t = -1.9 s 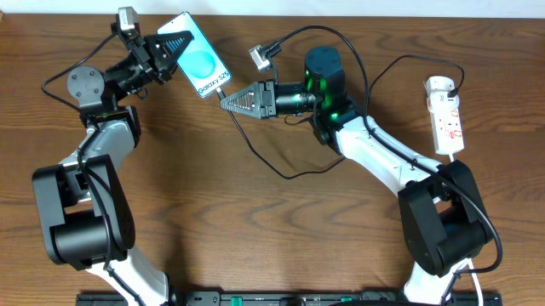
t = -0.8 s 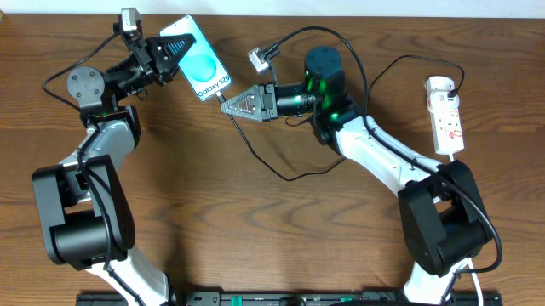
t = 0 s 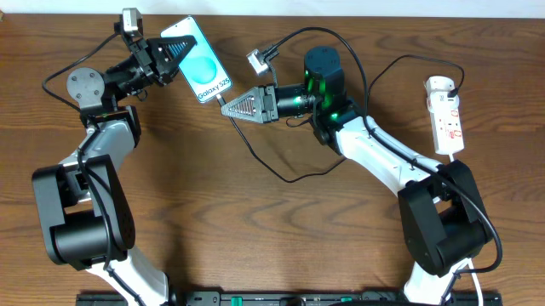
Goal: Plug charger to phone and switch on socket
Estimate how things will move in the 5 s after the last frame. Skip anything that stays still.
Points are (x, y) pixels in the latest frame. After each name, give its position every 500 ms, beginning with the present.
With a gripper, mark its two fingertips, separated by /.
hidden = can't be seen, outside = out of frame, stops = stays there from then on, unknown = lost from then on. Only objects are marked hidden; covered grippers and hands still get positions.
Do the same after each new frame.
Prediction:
blue Galaxy S25 phone: (197, 59) (201, 61) (203, 61) (203, 60) (203, 60) (206, 63) (208, 64) (209, 66) (209, 68) (205, 69) (205, 74)
black charger cable plug: (221, 100) (223, 102) (224, 102) (225, 102) (225, 102) (227, 105) (229, 107) (230, 110) (229, 112) (225, 113) (223, 116)
robot's left gripper: (197, 43)/(197, 43) (204, 44)/(203, 44) (204, 44)/(204, 44) (204, 44)/(204, 44) (204, 44)/(204, 44) (206, 45)/(206, 45) (209, 47)/(209, 47) (212, 50)/(211, 49) (213, 51)/(212, 50) (204, 51)/(204, 51) (206, 58)/(206, 57)
robot's right gripper: (224, 110)/(224, 110) (224, 111)/(224, 111) (225, 110)/(225, 110) (225, 110)/(225, 110) (226, 110)/(226, 110) (226, 108)/(226, 108) (227, 105)/(228, 105) (227, 103)/(228, 103) (227, 101)/(228, 102) (225, 100)/(230, 101) (233, 92)/(241, 93)

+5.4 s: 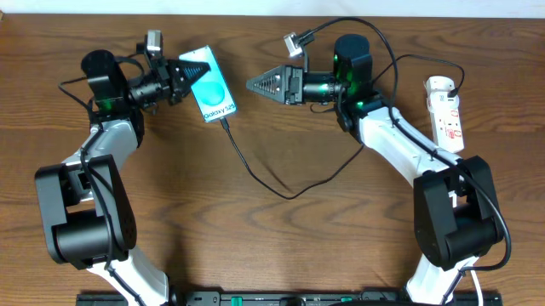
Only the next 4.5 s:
blue Galaxy S25 phone: (208, 83) (212, 110) (219, 133) (219, 136) (218, 138) (218, 141) (218, 142) (217, 144) stops
black charger cable plug: (225, 124) (227, 145) (232, 167) (231, 168) (231, 169) stops
robot's left gripper: (209, 69)/(209, 69) (210, 98)/(211, 97) (215, 121)/(216, 120) (211, 128)/(212, 127) (214, 129)/(214, 129) (213, 131)/(215, 128) (210, 134)/(218, 126) (209, 135)/(222, 123) (208, 137)/(222, 123) (204, 141)/(219, 126)
robot's right gripper: (249, 85)/(258, 89) (257, 88)/(268, 92) (261, 90)/(272, 93) stops

